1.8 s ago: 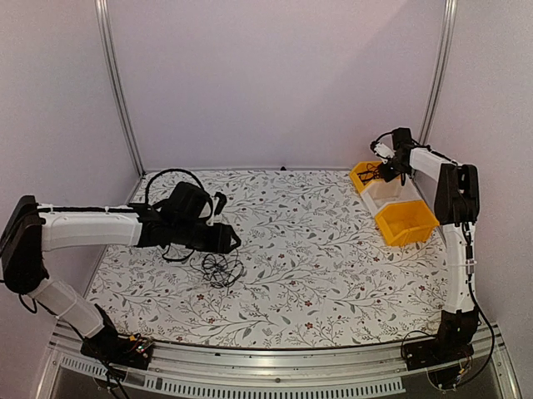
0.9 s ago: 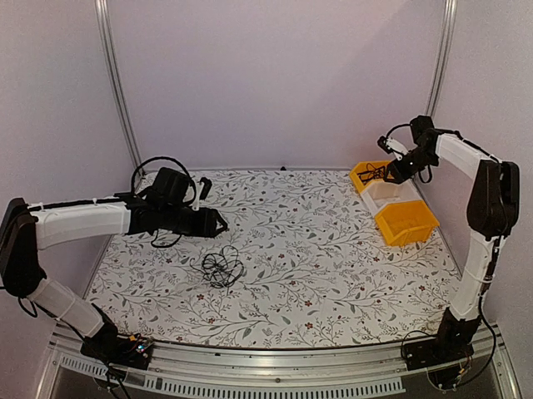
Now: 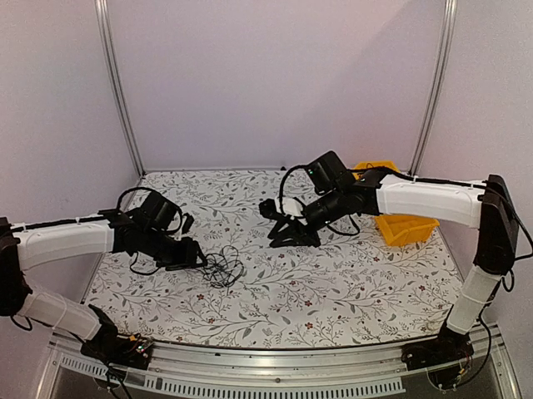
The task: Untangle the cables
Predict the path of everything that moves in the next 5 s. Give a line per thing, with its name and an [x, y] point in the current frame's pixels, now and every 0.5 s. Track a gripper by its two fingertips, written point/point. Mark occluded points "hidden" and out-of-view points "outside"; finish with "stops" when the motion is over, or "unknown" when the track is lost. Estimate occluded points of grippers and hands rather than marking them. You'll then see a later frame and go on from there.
robot's left gripper: [193, 265]/[207, 263] [192, 273]/[200, 270] [192, 273]/[200, 269] [204, 249]/[204, 249] [211, 218]/[211, 218] [216, 224]/[216, 224] [216, 214]/[216, 214] [219, 218]/[219, 218] [221, 222]/[221, 222] stops
robot's right gripper: [272, 246]/[270, 238] [253, 261]/[252, 253] [257, 266]/[256, 258] [258, 263]/[258, 255] [246, 204]/[248, 188] [232, 218]/[232, 205] [226, 203]/[227, 188] [218, 224]/[217, 207] [224, 221]/[223, 204] [224, 217]/[223, 203] [221, 210]/[220, 199]

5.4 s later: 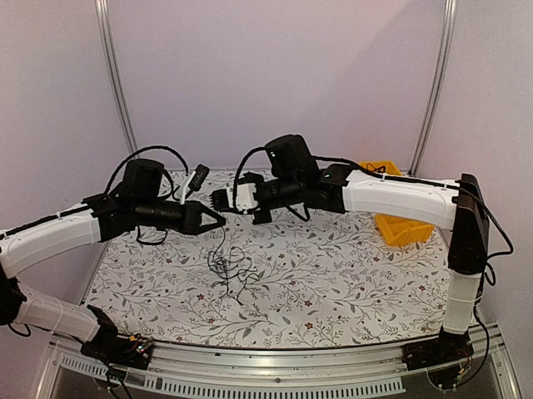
black cable: [229, 264] [227, 264] [219, 256] [215, 243] [204, 206] [192, 169] [160, 135] [127, 140] [155, 192] [177, 169] [179, 175]
robot's left gripper: [225, 222]/[225, 222] [219, 223]/[219, 223] [201, 196]/[201, 196] [200, 181]/[200, 181] [189, 151]/[189, 151] [144, 24]/[144, 24] outside outside [141, 38]/[141, 38] [151, 54]/[151, 54] [150, 53]/[150, 53]
robot's right gripper: [220, 211]/[220, 208] [220, 214]/[220, 214] [231, 217]/[233, 207] [217, 202]/[219, 184] [202, 236]/[203, 233] [209, 251]/[210, 251] [221, 267]/[223, 264] [232, 266]/[235, 260] [224, 200]/[228, 187] [200, 186]/[207, 168] [193, 203]/[199, 189]

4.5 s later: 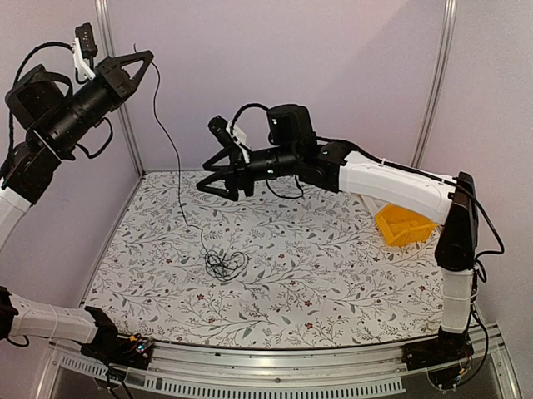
black cable: [178, 168] [179, 175] [177, 175] [178, 174] [204, 154] [258, 131] [294, 145] [323, 154] [342, 153] [357, 152] [364, 148]
robot's left gripper: [151, 55]/[151, 55] [150, 53]/[150, 53] [150, 52]/[150, 52] [149, 51]/[149, 51] [143, 98]/[143, 98] [202, 179]/[207, 177] [211, 183]/[225, 174] [217, 179]/[230, 170] [218, 183]/[231, 174] [223, 189]/[236, 180] [231, 188]/[244, 180]
robot's right gripper: [200, 186]/[206, 168] [193, 204]/[198, 190] [194, 205]/[195, 193] [186, 217]/[186, 211] [202, 161]/[202, 161] [257, 75]/[257, 75] [288, 101]/[288, 101] [323, 117]/[323, 117] [347, 121]/[347, 121] [357, 113]/[357, 113] [362, 108]/[362, 108]

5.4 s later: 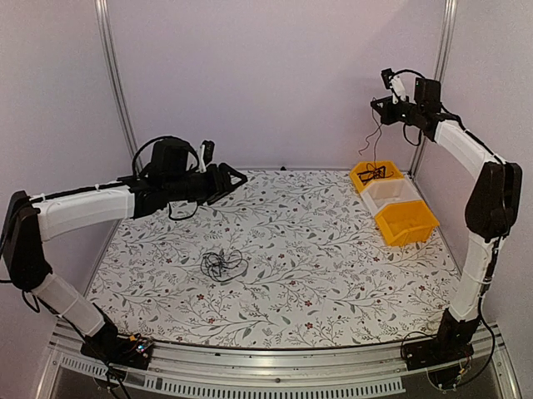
black cable: [375, 146] [384, 148] [387, 151] [391, 152] [391, 159] [381, 170] [372, 171] [372, 172] [382, 173] stops
robot's left gripper: [233, 188]/[246, 179] [236, 192]/[249, 184] [239, 194]/[251, 186] [240, 193]/[252, 185] [239, 194]/[252, 186] [238, 197]/[251, 189] [237, 208]/[250, 201] stops
robot's right gripper: [373, 104]/[373, 104] [385, 98]/[385, 98] [386, 111]/[386, 111] [391, 109]/[391, 109] [385, 120]/[385, 120] [375, 161]/[375, 161] [353, 170]/[353, 170] [346, 161]/[346, 161] [366, 156]/[366, 156] [371, 170]/[371, 170] [369, 165]/[377, 165]

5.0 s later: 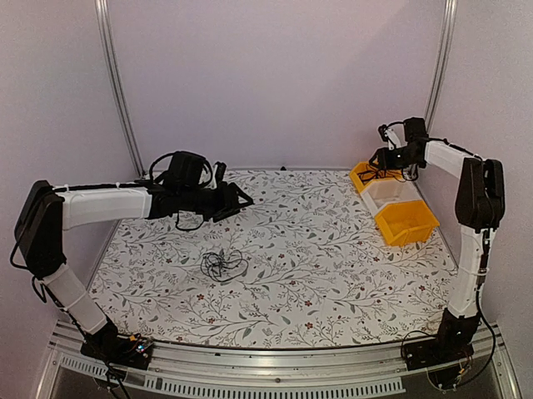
black cable: [383, 172] [382, 171] [380, 170] [377, 169] [373, 166] stops
robot's left gripper: [239, 210]/[252, 202] [243, 210]/[255, 202] [243, 210]/[255, 203] [239, 214]/[251, 206] [238, 218]/[251, 210] [238, 218]/[251, 210] [239, 217]/[251, 209] [229, 225]/[242, 218] [216, 229]/[230, 222] [208, 229]/[223, 221] [210, 229]/[226, 221]
robot's right gripper: [370, 163]/[378, 163] [388, 158]/[397, 154] [393, 177]/[399, 171] [395, 174]/[395, 174] [381, 165]/[381, 165] [376, 175]/[376, 174] [381, 175]/[386, 171] [391, 143]/[399, 136] [372, 157]/[380, 154] [372, 157]/[380, 156] [376, 158]/[380, 159]

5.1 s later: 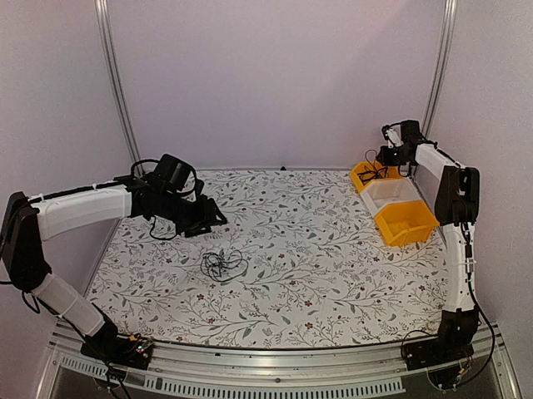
dark coiled cable: [222, 265] [222, 265] [222, 265] [222, 265] [222, 265] [222, 265] [222, 265] [223, 249] stops
white cable: [217, 255] [217, 255] [217, 255] [217, 255] [217, 255] [217, 255] [217, 250] [252, 187] [265, 185] [268, 188] [269, 189]
robot's left gripper: [211, 230]/[226, 222] [209, 232]/[225, 225] [210, 231]/[225, 224] [214, 233]/[229, 226] [200, 246]/[216, 244] [187, 237]/[202, 237] [205, 234]/[205, 234] [248, 169]/[248, 169] [265, 171]/[265, 171] [267, 175]/[267, 175] [268, 176]/[268, 176]
robot's right gripper: [377, 159]/[380, 159] [370, 163]/[375, 164] [375, 172]/[375, 172] [381, 174]/[384, 174] [391, 147]/[401, 145] [350, 180]/[356, 174] [348, 178]/[354, 171] [294, 166]/[297, 155] [275, 169]/[277, 159] [280, 164]/[281, 155] [277, 173]/[279, 167]

